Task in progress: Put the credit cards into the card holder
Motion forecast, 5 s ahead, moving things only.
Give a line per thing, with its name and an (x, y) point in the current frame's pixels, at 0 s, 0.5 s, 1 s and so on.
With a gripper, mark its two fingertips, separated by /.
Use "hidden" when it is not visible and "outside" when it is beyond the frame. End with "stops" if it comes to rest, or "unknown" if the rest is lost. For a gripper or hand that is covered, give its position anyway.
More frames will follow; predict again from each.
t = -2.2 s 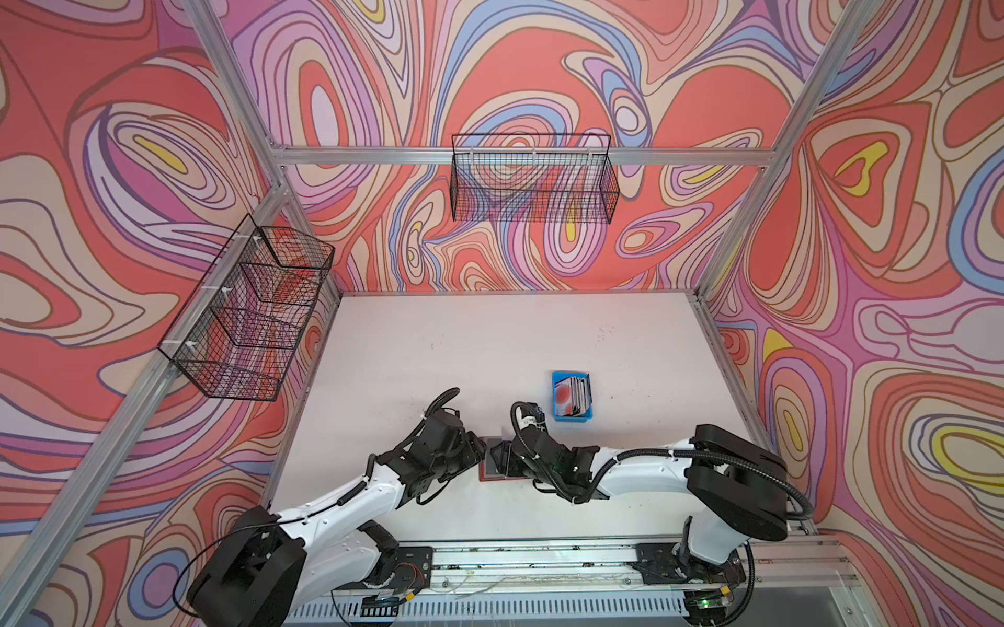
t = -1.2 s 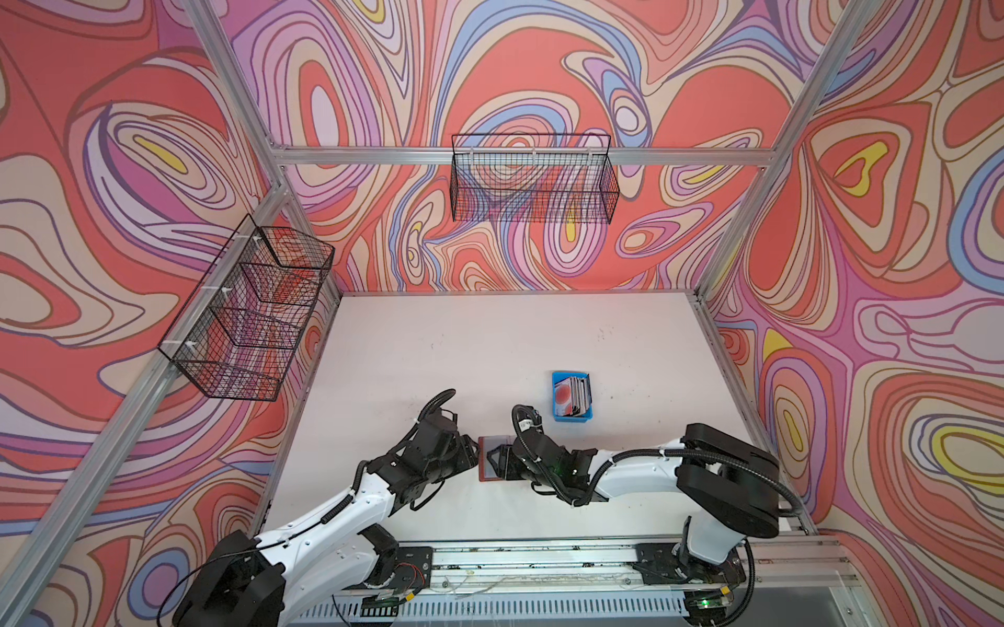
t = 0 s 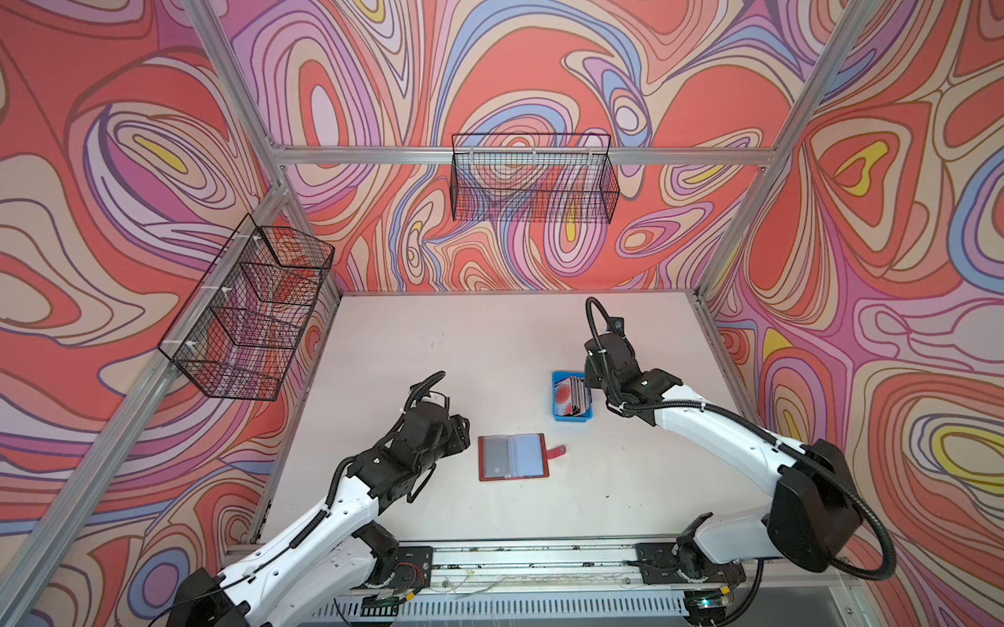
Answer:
robot's left gripper: (446, 429)/(468, 422) (431, 429)/(455, 422) (432, 432)/(456, 425) (432, 432)/(456, 425) (433, 433)/(456, 425) (433, 433)/(457, 426) (434, 434)/(458, 426) (439, 432)/(463, 425) (445, 437)/(468, 429) (437, 463)/(460, 454) (459, 465)/(475, 458)
robot's right gripper: (592, 361)/(612, 362) (581, 376)/(593, 377) (583, 380)/(591, 381) (586, 382)/(588, 382) (587, 383)/(587, 383) (590, 376)/(590, 376) (604, 364)/(604, 364) (600, 361)/(600, 361) (546, 439)/(546, 439) (519, 440)/(519, 440) (514, 440)/(514, 440)

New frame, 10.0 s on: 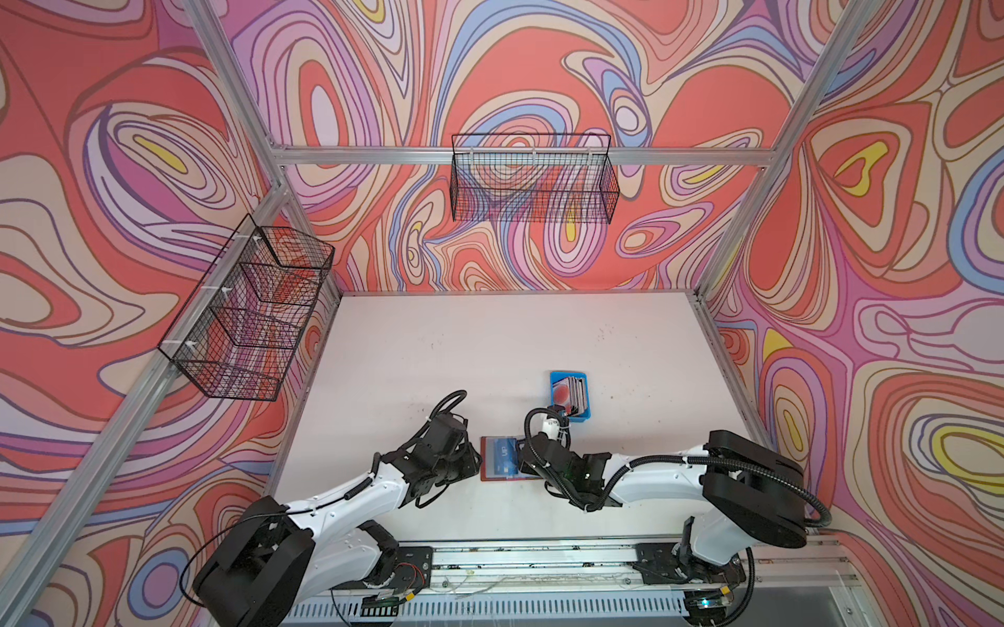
robot's left gripper: (471, 463)/(481, 460) (475, 464)/(484, 461) (477, 465)/(486, 462) (477, 465)/(485, 462) (468, 453)/(485, 449) (459, 433)/(481, 435) (468, 449)/(488, 451) (465, 454)/(487, 455) (469, 459)/(490, 460) stops
robot's right gripper: (517, 444)/(529, 446) (509, 448)/(521, 450) (500, 448)/(509, 450) (496, 455)/(503, 457) (506, 432)/(521, 435) (568, 367)/(590, 376) (547, 409)/(566, 413) (523, 433)/(541, 434) (518, 437)/(535, 439) stops

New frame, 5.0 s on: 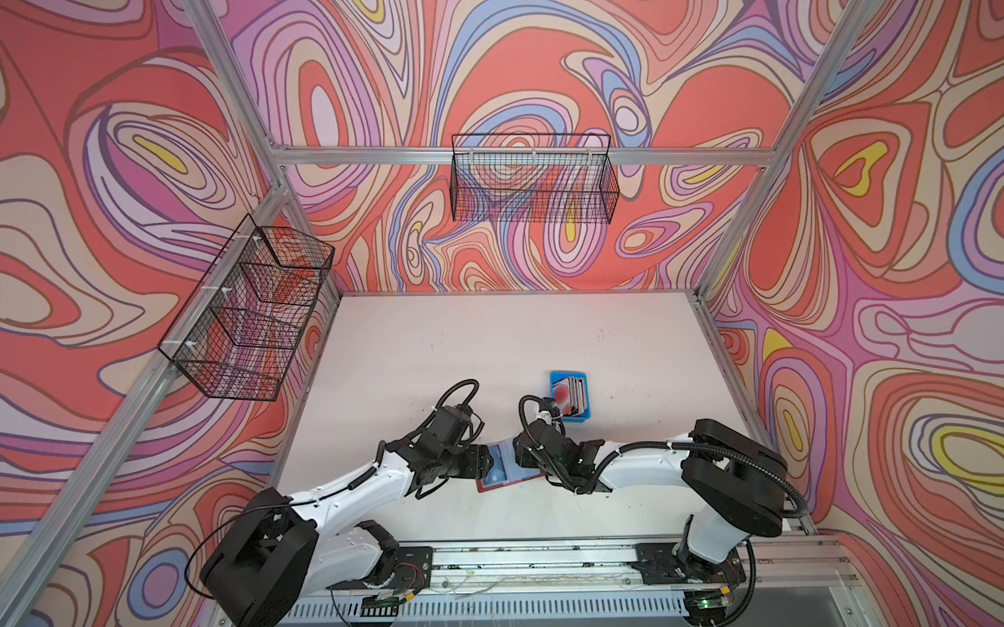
red card holder: (510, 462) (510, 463) (510, 464) (510, 464) (510, 464) (510, 463) (505, 464) (495, 468) (489, 470) (480, 470) (480, 470)
blue credit card: (493, 466) (493, 466) (494, 467) (494, 467) (494, 467) (494, 467) (489, 469) (480, 472) (472, 472) (463, 473) (463, 473)
robot's left gripper: (471, 462)/(493, 463) (475, 458)/(497, 459) (477, 459)/(499, 460) (477, 460)/(499, 460) (477, 459)/(499, 460) (478, 458)/(499, 459) (478, 458)/(500, 458) (478, 457)/(500, 458) (476, 456)/(498, 456) (464, 444)/(487, 444) (439, 442)/(465, 440)
robot's right gripper: (514, 442)/(531, 443) (514, 443)/(532, 444) (514, 445)/(531, 446) (513, 447)/(530, 448) (514, 446)/(531, 448) (518, 447)/(536, 449) (515, 450)/(533, 452) (503, 453)/(520, 454) (499, 458)/(513, 459) (491, 457)/(504, 458) (474, 460)/(487, 460)

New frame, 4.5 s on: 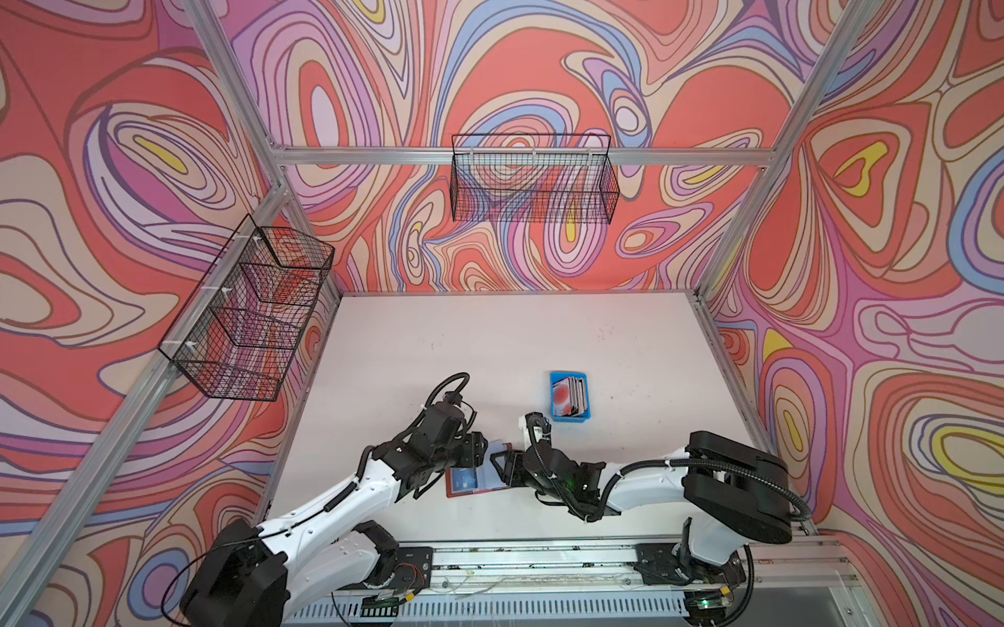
red card holder: (480, 470) (480, 470) (480, 470) (480, 470) (481, 468) (483, 466) (486, 465) (493, 463) (497, 462) (500, 462) (507, 461)
robot's left gripper: (464, 444)/(487, 444) (439, 442)/(465, 440) (428, 443)/(456, 439) (437, 448)/(464, 446) (407, 444)/(433, 435) (393, 448)/(420, 437) (393, 449)/(420, 437) (420, 467)/(443, 456) (446, 465)/(461, 458) stops
robot's right gripper: (491, 457)/(504, 458) (474, 460)/(487, 460) (464, 466)/(476, 464) (479, 466)/(494, 464) (441, 478)/(468, 467) (461, 476)/(489, 465) (491, 460)/(518, 454) (478, 457)/(505, 451) (470, 466)/(497, 460) (489, 464)/(515, 459) (510, 460)/(537, 457)

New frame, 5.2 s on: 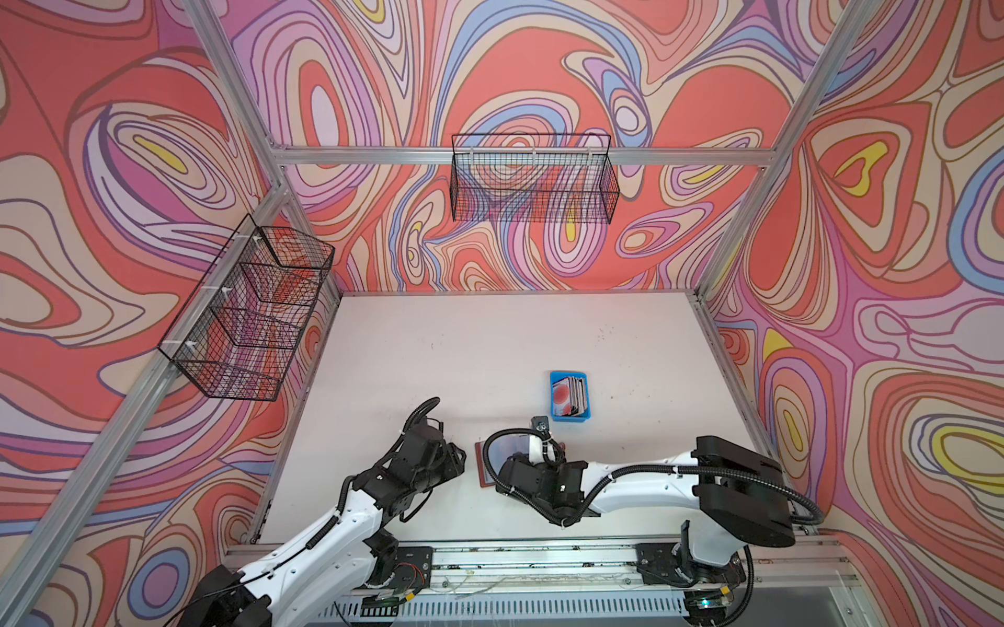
robot's left gripper: (448, 462)/(465, 454) (474, 455)/(484, 450) (444, 436)/(461, 428) (406, 447)/(427, 436) stops
robot's right gripper: (518, 454)/(545, 452) (528, 446)/(555, 446) (562, 405)/(592, 408) (582, 355)/(608, 360) (569, 385)/(593, 387) (568, 393)/(593, 394) (567, 394)/(588, 392) (571, 391)/(589, 389) (569, 391)/(591, 389) (568, 387)/(585, 385) (564, 388)/(580, 386)

